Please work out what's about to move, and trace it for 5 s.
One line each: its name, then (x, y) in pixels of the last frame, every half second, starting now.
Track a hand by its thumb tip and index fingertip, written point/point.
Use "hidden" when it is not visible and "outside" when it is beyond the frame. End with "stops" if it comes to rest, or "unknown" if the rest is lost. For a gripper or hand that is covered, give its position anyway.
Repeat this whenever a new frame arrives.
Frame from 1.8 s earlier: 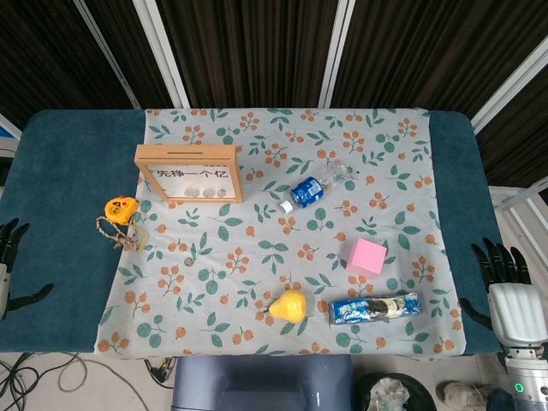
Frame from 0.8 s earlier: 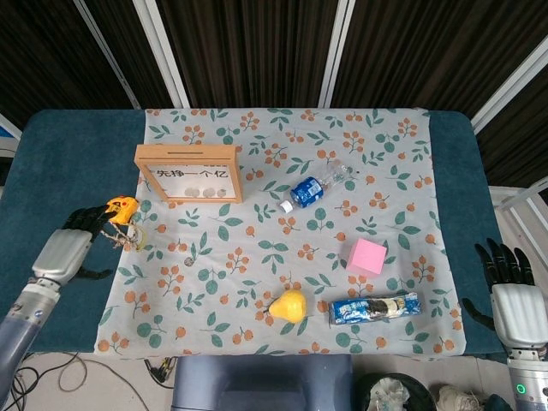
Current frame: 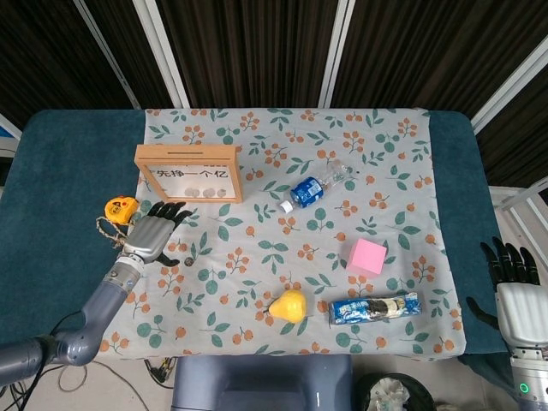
left robot hand: (178, 262)/(191, 213) (185, 263)/(198, 217) (183, 265)/(196, 223) (191, 262)/(198, 230) (191, 262)/(197, 235) (191, 262)/(196, 236) (190, 263)/(196, 237) (190, 263)/(197, 239) (190, 264)/(195, 245) (189, 263)/(190, 255) (187, 261)/(187, 257)

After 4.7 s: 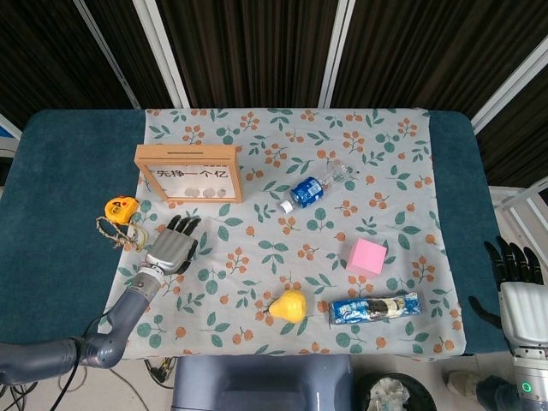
small silver coin: (188, 260) (187, 257) (183, 250) (178, 223) (176, 184) (174, 162) (173, 149) (174, 143) (177, 146) (179, 149) (182, 151)
left robot hand: (188, 263)/(188, 259) (187, 259)/(187, 255) (183, 253)/(183, 247) (179, 226)/(178, 222) (178, 187)/(176, 182) (175, 163)/(174, 159) (175, 150)/(173, 147) (175, 144)/(174, 141) (179, 148)/(177, 144) (181, 151)/(179, 147) (184, 152)/(182, 149)
right robot hand: (470, 297)/(485, 241) (470, 297)/(485, 241) (469, 298)/(484, 242) (469, 298)/(485, 242) (472, 296)/(490, 241) (476, 296)/(494, 240) (479, 295)/(497, 240) (479, 295)/(497, 240) (480, 295)/(499, 240) stops

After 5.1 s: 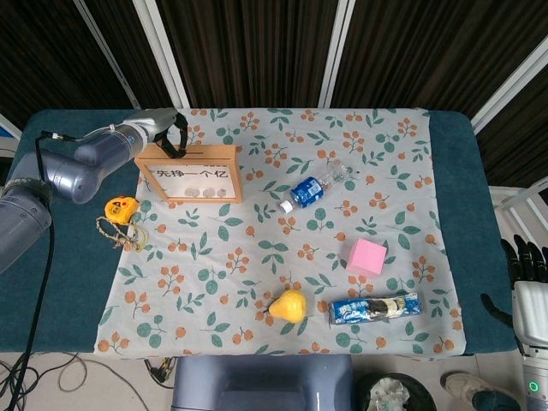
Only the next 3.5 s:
small silver coin: (182, 151) (184, 152) (182, 153) (184, 152) (188, 181) (186, 192) stops
left robot hand: (184, 152)/(182, 149) (186, 153)/(184, 150) (184, 155)/(182, 152) (186, 153)/(185, 149) (185, 152)/(186, 148) (183, 148)/(189, 133) (165, 157)/(174, 132) (107, 208)/(113, 174)

